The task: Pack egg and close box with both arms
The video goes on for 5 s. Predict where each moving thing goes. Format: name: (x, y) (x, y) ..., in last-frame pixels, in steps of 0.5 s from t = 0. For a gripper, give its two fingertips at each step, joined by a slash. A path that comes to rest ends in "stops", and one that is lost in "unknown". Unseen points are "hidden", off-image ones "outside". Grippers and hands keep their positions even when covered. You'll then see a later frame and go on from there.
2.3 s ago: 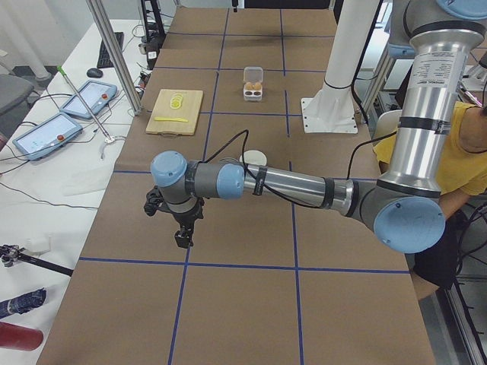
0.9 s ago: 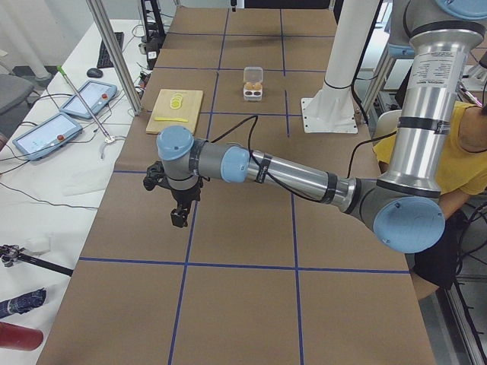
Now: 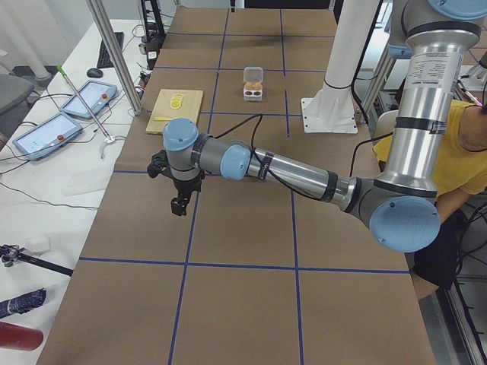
robot's left gripper: (191, 201)/(204, 181) (217, 164)/(226, 147) (241, 149)/(245, 134) (246, 162)/(248, 149) (247, 169)/(249, 157) (249, 168)/(251, 158) (251, 168)/(252, 159) (251, 169)/(252, 161) (251, 171)/(253, 162) stops

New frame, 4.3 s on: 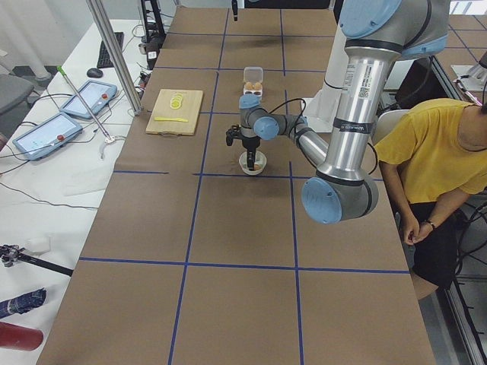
brown egg: (254, 167) (254, 167) (254, 165) (254, 156) (250, 125) (249, 103) (252, 94) (255, 87) stops
robot's left gripper: (252, 171)/(253, 163) (254, 171)/(255, 163) (254, 170)/(255, 163) (251, 154)/(252, 147) (248, 123)/(249, 117) (247, 106)/(248, 99) (253, 93)/(254, 86) (255, 90)/(257, 82) stops

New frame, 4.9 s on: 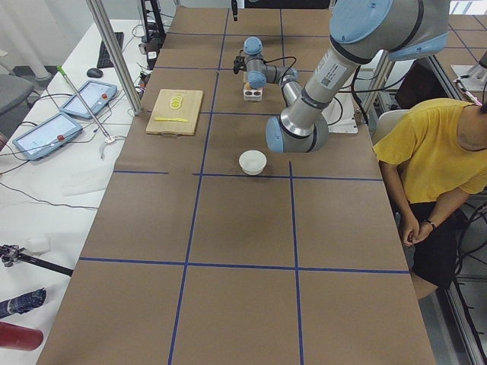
robot's left gripper: (255, 89)/(257, 81) (256, 89)/(258, 81) (256, 89)/(258, 82) (256, 90)/(258, 80) (255, 91)/(258, 78) (243, 99)/(246, 86) (223, 119)/(230, 106) (215, 130)/(224, 117) (215, 135)/(223, 122) (206, 149)/(216, 136) (203, 166)/(214, 152)
robot's right gripper: (236, 21)/(235, 17) (236, 22)/(235, 17) (236, 22)/(235, 17) (236, 22)/(235, 17) (236, 22)/(235, 17) (236, 25)/(236, 20) (239, 33)/(240, 29) (245, 56)/(245, 55) (254, 83)/(254, 83) stops

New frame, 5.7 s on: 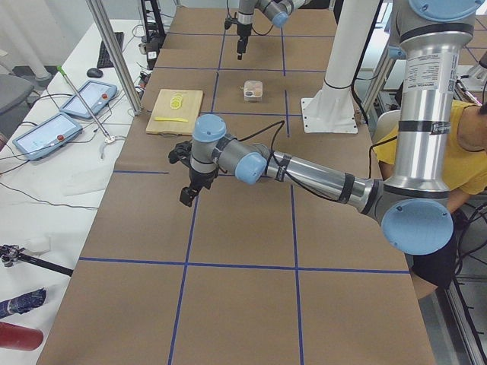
robot's left gripper: (190, 203)/(207, 188) (177, 220)/(196, 203) (171, 221)/(191, 203) (175, 228)/(194, 209) (181, 236)/(199, 216) (181, 242)/(199, 220) (189, 255)/(204, 232) (200, 260)/(209, 234) (207, 260)/(212, 232) (209, 264)/(214, 237) (207, 265)/(212, 238)
robot's right gripper: (240, 61)/(244, 55) (237, 27)/(239, 20) (241, 4)/outside outside outside (235, 6)/outside (237, 6)/outside (241, 7)/(241, 0) stops

